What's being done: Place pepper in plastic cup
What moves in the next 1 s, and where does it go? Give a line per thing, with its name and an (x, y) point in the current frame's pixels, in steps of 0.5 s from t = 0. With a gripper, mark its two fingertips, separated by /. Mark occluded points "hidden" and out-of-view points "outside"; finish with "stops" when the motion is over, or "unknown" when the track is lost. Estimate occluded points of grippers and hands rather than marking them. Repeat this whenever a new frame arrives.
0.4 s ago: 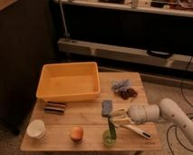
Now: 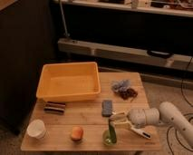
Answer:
green pepper: (112, 131) (109, 133) (108, 134)
robot's right gripper: (111, 120)/(111, 119) (109, 128)/(107, 114) (108, 132)/(106, 111)

